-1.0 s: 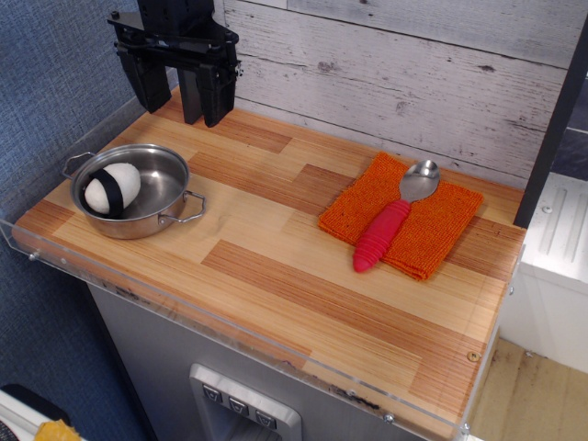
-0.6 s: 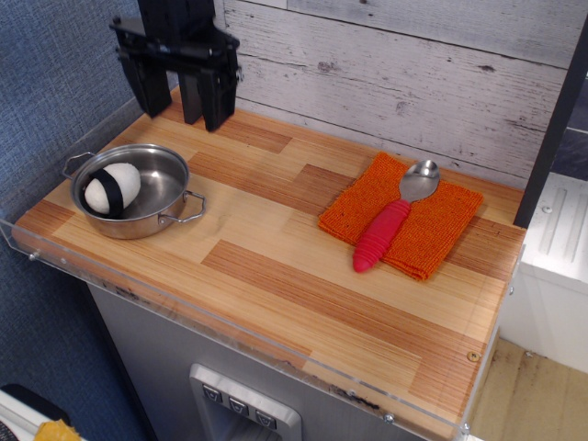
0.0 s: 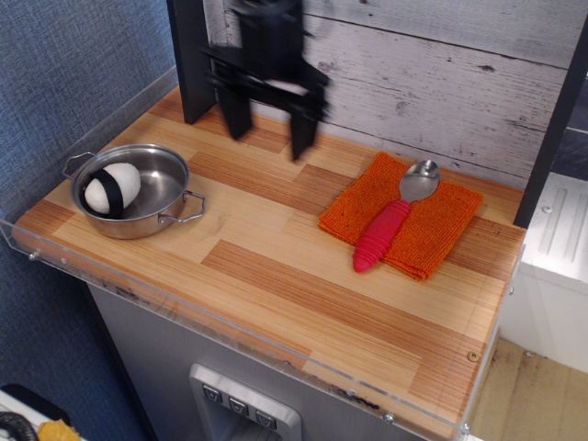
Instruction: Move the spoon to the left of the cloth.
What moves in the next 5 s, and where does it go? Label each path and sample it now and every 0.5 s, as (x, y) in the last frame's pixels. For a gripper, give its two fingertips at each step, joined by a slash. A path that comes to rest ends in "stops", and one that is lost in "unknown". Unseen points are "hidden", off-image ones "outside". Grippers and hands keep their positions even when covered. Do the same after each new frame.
black robot gripper: (239, 138)/(299, 159) (315, 190)/(376, 210) (348, 213)/(408, 237) (361, 220)/(400, 236) (370, 225)/(394, 236) (371, 224)/(393, 234) (349, 204)/(359, 208) (333, 201)/(349, 207) (332, 203)/(373, 219) (343, 213)/(395, 236) (358, 221)/(387, 233)

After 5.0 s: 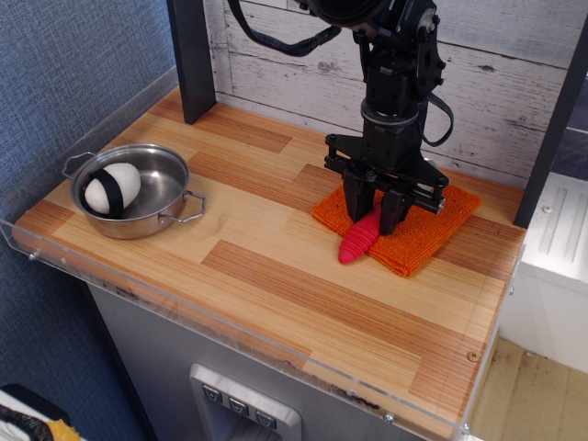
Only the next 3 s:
red-handled spoon: (387, 209) (375, 199) (289, 129) (265, 143) (273, 166) stops
black robot gripper: (358, 221)/(387, 233) (349, 213)/(378, 226) (261, 146)/(288, 156) (238, 156)/(264, 166) (249, 175)/(273, 185) (263, 161)/(304, 180) (277, 146)/(334, 175)

